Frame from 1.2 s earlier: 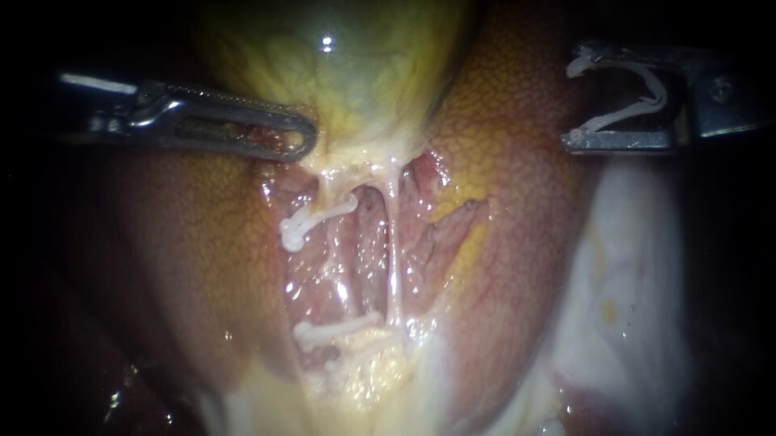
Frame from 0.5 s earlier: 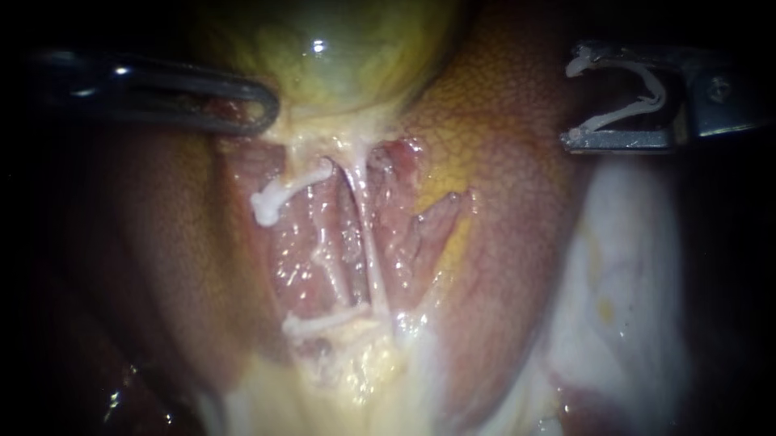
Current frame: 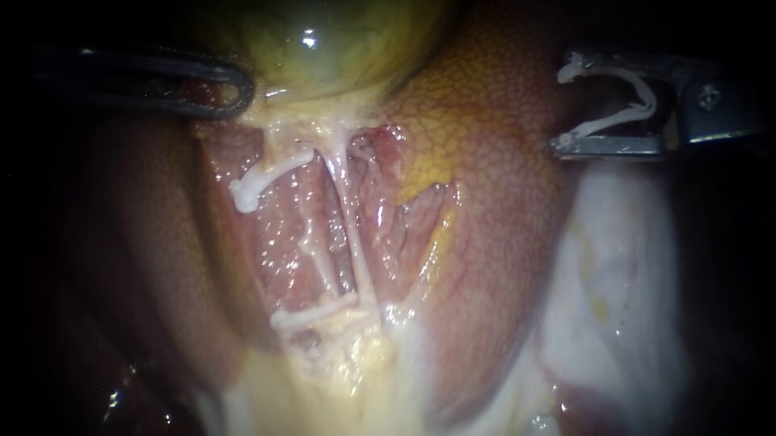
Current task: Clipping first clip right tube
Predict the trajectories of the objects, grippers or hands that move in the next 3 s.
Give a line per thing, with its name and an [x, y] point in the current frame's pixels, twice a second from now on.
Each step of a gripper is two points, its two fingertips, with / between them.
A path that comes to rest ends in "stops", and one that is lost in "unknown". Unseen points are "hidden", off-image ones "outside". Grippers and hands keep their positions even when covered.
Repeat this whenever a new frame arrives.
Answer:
white surgical clip: [610, 98] [537, 173] [461, 228] [432, 249] [403, 270] [377, 293] [367, 319]
right gripper: [563, 59]/[553, 147] [492, 138]/[484, 223] [415, 200]/[412, 279] [385, 223]/[388, 297] [355, 247]/[363, 316] [328, 272]/[340, 336] [316, 302]/[327, 360]

